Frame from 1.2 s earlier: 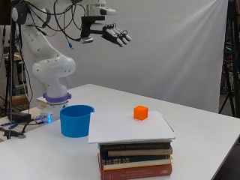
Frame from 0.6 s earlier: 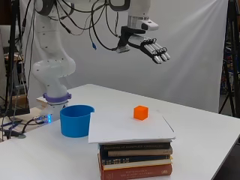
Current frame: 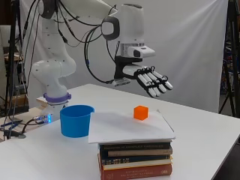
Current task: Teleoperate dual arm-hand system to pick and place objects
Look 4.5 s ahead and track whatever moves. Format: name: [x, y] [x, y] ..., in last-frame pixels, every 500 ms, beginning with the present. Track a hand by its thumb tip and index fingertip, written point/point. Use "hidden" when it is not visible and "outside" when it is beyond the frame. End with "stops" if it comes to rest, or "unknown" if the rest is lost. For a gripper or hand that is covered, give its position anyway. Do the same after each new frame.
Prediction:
orange cube: [141, 113] [141, 113] [136, 111] [130, 109] [129, 108] [126, 92] [97, 82] [87, 103] hidden hidden
five-fingered robot hand: [157, 83]/[172, 89] [145, 103]/[157, 108] [145, 95]/[157, 96] [143, 88]/[156, 86] [130, 104]/[141, 107] [120, 93]/[133, 92] [91, 82]/[103, 82] [82, 100]/[92, 100] [85, 87]/[97, 88] [99, 66]/[113, 67]

